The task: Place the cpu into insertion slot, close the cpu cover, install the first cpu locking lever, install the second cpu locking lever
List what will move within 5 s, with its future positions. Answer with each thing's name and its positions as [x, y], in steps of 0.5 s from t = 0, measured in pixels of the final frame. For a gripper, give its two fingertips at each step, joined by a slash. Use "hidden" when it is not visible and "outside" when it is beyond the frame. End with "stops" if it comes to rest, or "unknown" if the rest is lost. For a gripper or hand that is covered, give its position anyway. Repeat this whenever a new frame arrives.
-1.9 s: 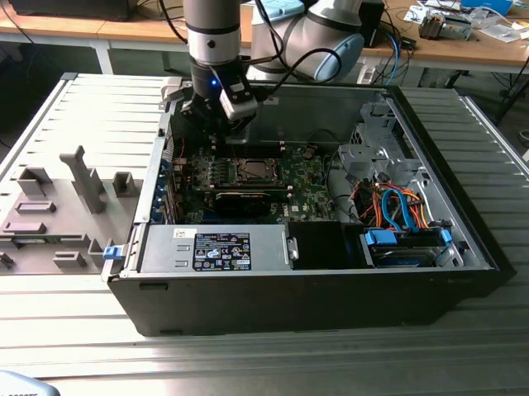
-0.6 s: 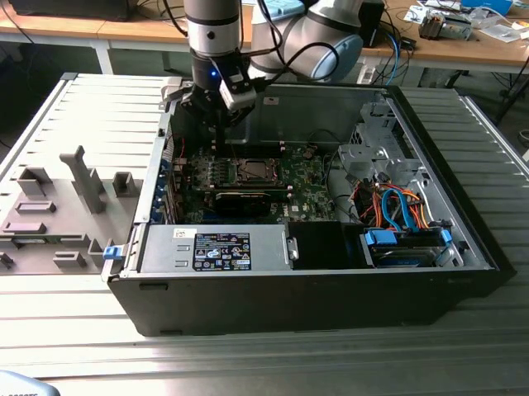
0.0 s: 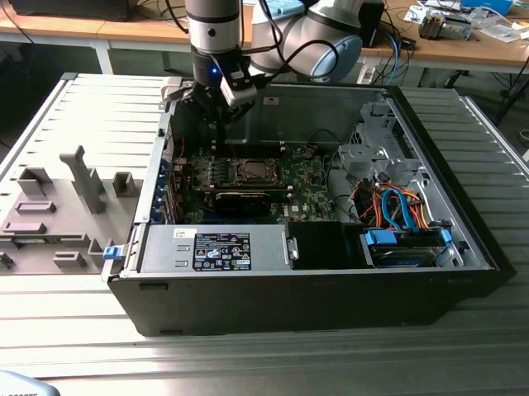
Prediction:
first metal CPU locking lever: [233, 149] [233, 149] [233, 149] [234, 148] [235, 148] [236, 148] [237, 148] [240, 148] [243, 149] [247, 149] [250, 150]
gripper: [222, 140]/[222, 140] [224, 139]/[224, 139] [226, 139]/[225, 139] [227, 139]/[226, 139] [229, 139]/[229, 139] [231, 139]/[231, 139] [233, 139]/[233, 139] [235, 139]/[235, 139] stops

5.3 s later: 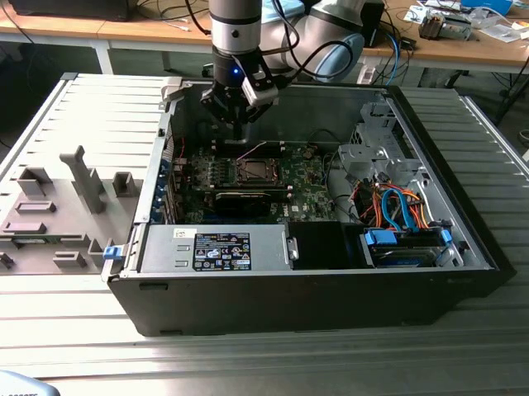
gripper: [238, 140]/[238, 140] [238, 140]/[238, 140] [238, 143]/[238, 143] [239, 146]/[238, 146] [240, 147]/[240, 147] [243, 149]/[243, 149] [245, 150]/[245, 150] [246, 152]/[246, 152] [247, 153]/[247, 153] [250, 155]/[249, 155] [252, 156]/[252, 156]

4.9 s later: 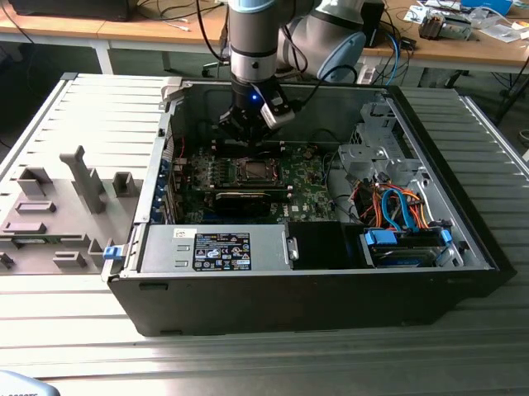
gripper: [252, 156]/[252, 156] [254, 157]/[253, 157] [256, 158]/[256, 158] [259, 159]/[258, 159] [261, 159]/[261, 159] [261, 156]/[261, 156] [262, 155]/[261, 155] [262, 158]/[261, 158] stops

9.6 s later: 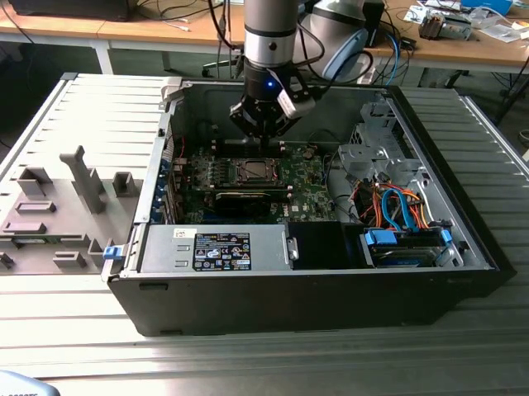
gripper: [264, 155]/[264, 155] [264, 158]/[264, 158] [264, 162]/[264, 162] [265, 163]/[264, 163] [264, 163]/[264, 163] [263, 170]/[263, 170] [260, 173]/[260, 173] [253, 175]/[252, 175] [247, 177]/[247, 177] [242, 179]/[242, 179] [239, 182]/[239, 182]

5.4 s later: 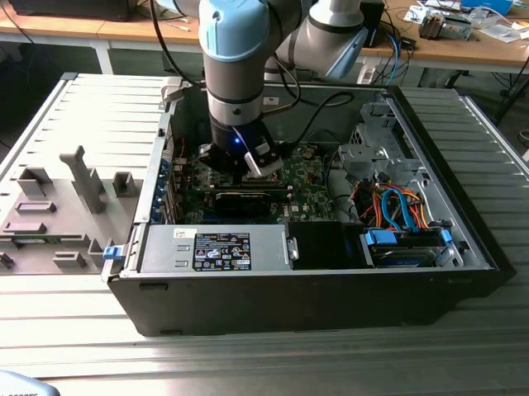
gripper: [239, 184]/[238, 184] [237, 185]/[237, 185] [236, 185]/[235, 185] [235, 185]/[235, 185] [235, 184]/[235, 184] [235, 182]/[234, 182] [235, 181]/[234, 181] [234, 180]/[234, 180] [235, 175]/[234, 175] [235, 168]/[234, 168] [235, 160]/[235, 160]

